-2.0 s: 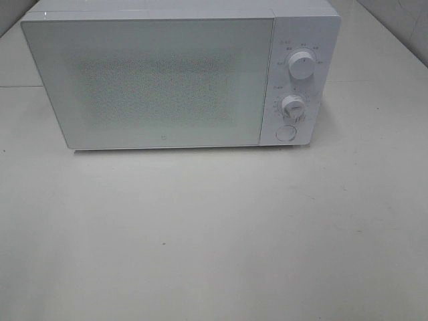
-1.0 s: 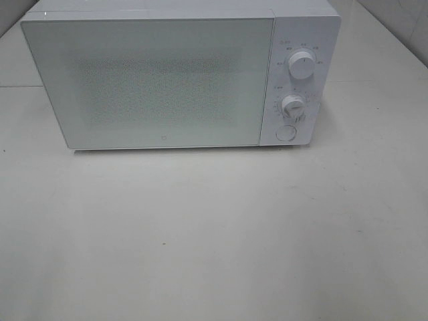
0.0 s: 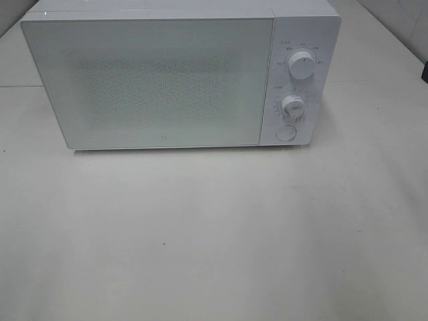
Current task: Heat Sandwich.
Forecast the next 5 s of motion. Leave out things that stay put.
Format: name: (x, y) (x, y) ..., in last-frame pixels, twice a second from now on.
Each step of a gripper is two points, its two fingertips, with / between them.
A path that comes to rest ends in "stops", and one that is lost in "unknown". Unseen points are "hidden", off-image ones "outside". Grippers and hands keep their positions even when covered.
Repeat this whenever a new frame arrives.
black robot gripper: outside outside (336, 134)/(341, 130) (318, 152)/(323, 149) (311, 160)/(317, 158) (321, 153)/(324, 150) (333, 146)/(333, 141) (328, 163)/(328, 157) (307, 155)/(307, 150) (295, 145)/(295, 140) (289, 140)/(289, 136)

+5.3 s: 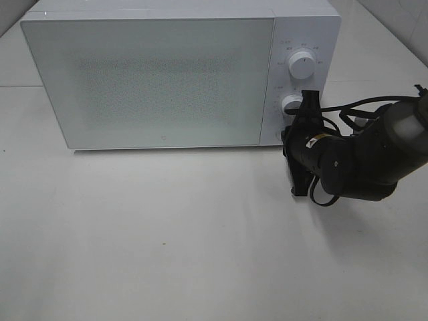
white microwave door: (155, 83) (155, 83) (153, 90) (135, 117) (100, 149) (86, 159) stops
black robot gripper: (286, 137)/(286, 132) (284, 136)/(284, 131) (284, 136)/(284, 131) (284, 135)/(284, 130) (284, 135)/(284, 131) (283, 138)/(283, 133) (283, 143)/(283, 138) (284, 149)/(286, 144) (288, 162)/(293, 159) (298, 180)/(305, 176) (312, 195)/(321, 189)

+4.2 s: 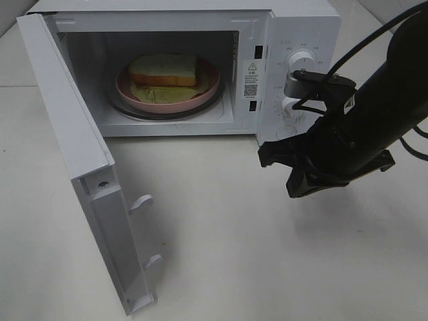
black robot gripper: (290, 171)/(297, 169) (304, 187)/(313, 182) (318, 202)/(328, 195) (310, 194)/(322, 182) (286, 169)/(300, 151) (256, 153)/(268, 133) (224, 139)/(234, 119) (195, 128)/(202, 108) (178, 125)/(185, 104) (173, 123)/(178, 102) (177, 120)/(180, 107)

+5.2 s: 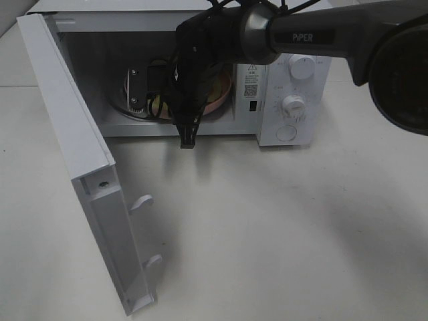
pink plate: (179, 89) (179, 89) (178, 94) (174, 94) (193, 106) (212, 119) (235, 132) (278, 149) (334, 160) (389, 157) (427, 142)
sandwich: (179, 82) (179, 82) (177, 85) (173, 82) (191, 96) (210, 110) (233, 124) (279, 140) (337, 150) (392, 149) (427, 133)
black robot gripper: (181, 119)/(182, 110) (182, 120)/(183, 112) (191, 125)/(189, 117) (203, 122)/(200, 114) (233, 134)/(229, 125) (263, 146)/(258, 135) (295, 161)/(290, 148) (341, 188)/(340, 173) (391, 214)/(399, 196) (427, 221)/(427, 202) outside

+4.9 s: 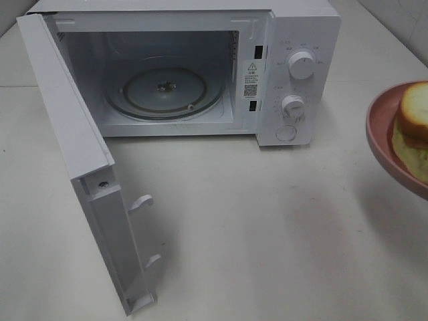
pink plate: (427, 142) (427, 144) (427, 147) hidden hidden hidden hidden hidden hidden hidden (427, 197)
black robot gripper: outside outside (427, 182)/(427, 171) (427, 178)/(427, 168) (427, 172)/(427, 163) (427, 167)/(427, 159) (427, 189)/(427, 181) (427, 197)/(427, 189) (427, 205)/(427, 197) (417, 211)/(427, 188) (406, 199)/(427, 176)

